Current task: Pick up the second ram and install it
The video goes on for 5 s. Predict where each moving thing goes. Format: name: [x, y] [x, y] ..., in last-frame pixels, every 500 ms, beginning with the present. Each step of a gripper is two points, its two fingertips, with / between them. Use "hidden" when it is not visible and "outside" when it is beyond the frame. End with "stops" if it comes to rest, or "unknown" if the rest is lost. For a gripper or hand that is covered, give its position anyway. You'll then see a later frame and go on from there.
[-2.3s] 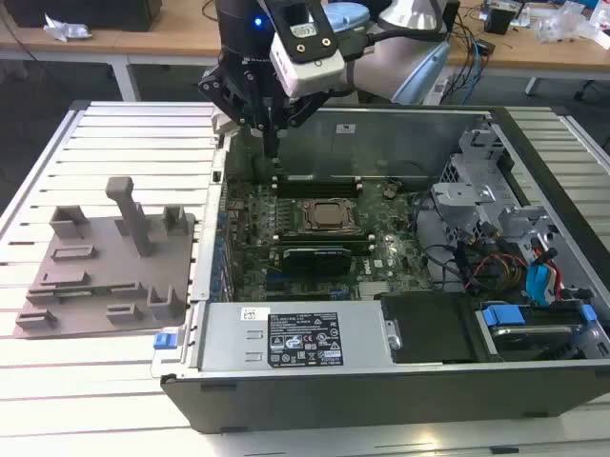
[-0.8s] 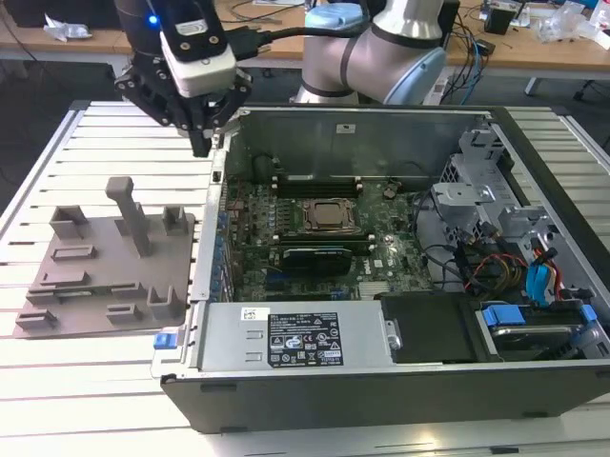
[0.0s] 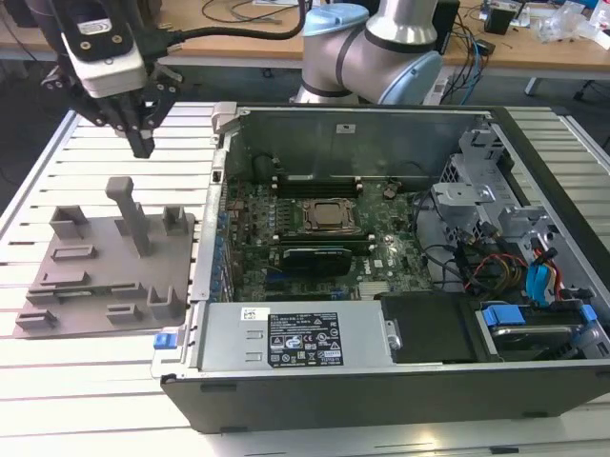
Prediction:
robot gripper: [138, 157]/[146, 157] [123, 157]/[131, 157] [106, 168]/[114, 167] [91, 184]/[98, 183] [78, 204]/[85, 203] [67, 207]/[74, 205] [56, 204]/[63, 203] [46, 202]/[53, 201] [35, 200]/[43, 199] stops

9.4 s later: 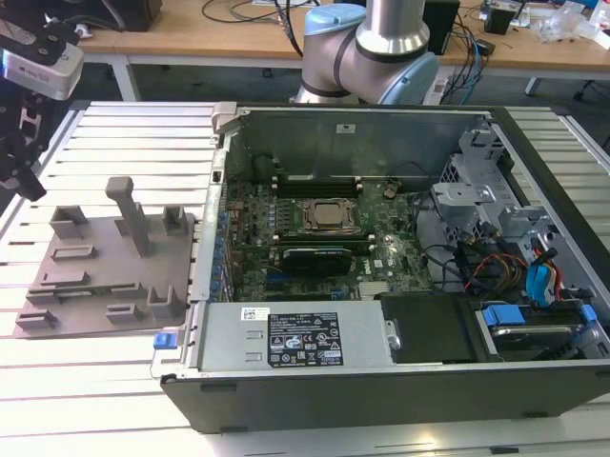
robot gripper: [33, 200]/[40, 195] [33, 200]/[39, 195] [32, 200]/[39, 194] [32, 200]/[38, 194] [31, 200]/[37, 194] [30, 203]/[38, 193] [29, 206]/[39, 192] [28, 209]/[40, 192] [27, 212]/[41, 191] [30, 217]/[44, 195] [33, 222]/[47, 200]

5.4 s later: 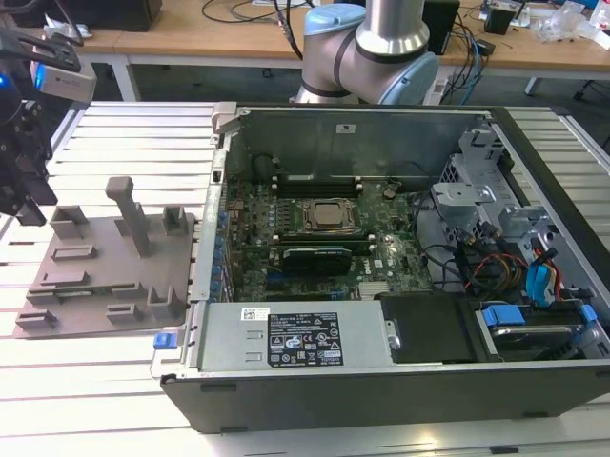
robot gripper: [35, 224]/[50, 203] [38, 227]/[52, 206] [40, 230]/[54, 209] [42, 233]/[56, 211] [44, 236]/[59, 214] [47, 240]/[61, 218] [50, 243]/[63, 221] [52, 246]/[65, 224] [55, 250]/[68, 228] [58, 254]/[70, 232] [60, 257]/[72, 235]

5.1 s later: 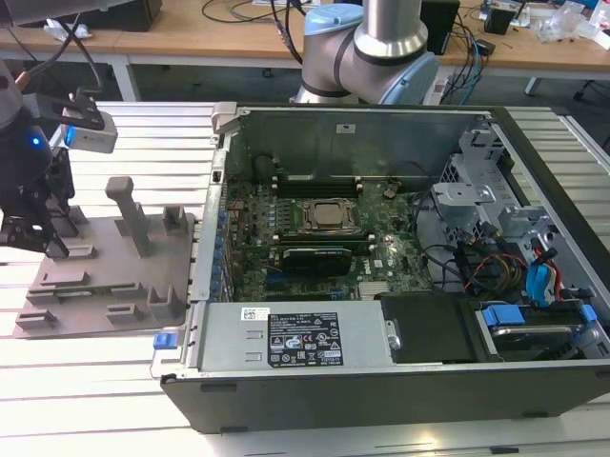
robot gripper: [60, 257]/[72, 235] [62, 261]/[75, 239] [65, 264]/[78, 242] [70, 270]/[82, 249] [75, 277]/[86, 256] [78, 283]/[90, 262] [82, 289]/[92, 268] [86, 294]/[94, 275] [87, 295]/[94, 279] [88, 295]/[94, 283] [88, 294]/[93, 284]

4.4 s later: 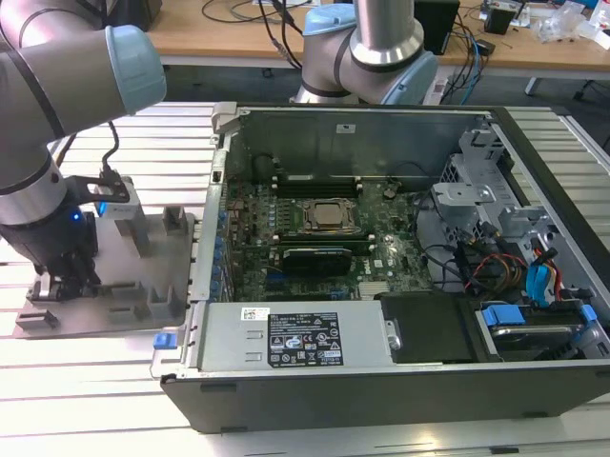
green RAM stick: [84, 292] [85, 291] [86, 290] [86, 289] [83, 284] [80, 280] [76, 274] [69, 266] [63, 257] [56, 247] [49, 238]
robot gripper: [88, 295]/[94, 283] [88, 294]/[93, 284] [89, 292]/[92, 286] [89, 291]/[91, 286] [86, 286]/[88, 282] [83, 282]/[85, 278] [79, 277]/[81, 272] [73, 268]/[76, 263] [67, 259]/[70, 254] [60, 250]/[63, 245] [53, 241]/[56, 237]

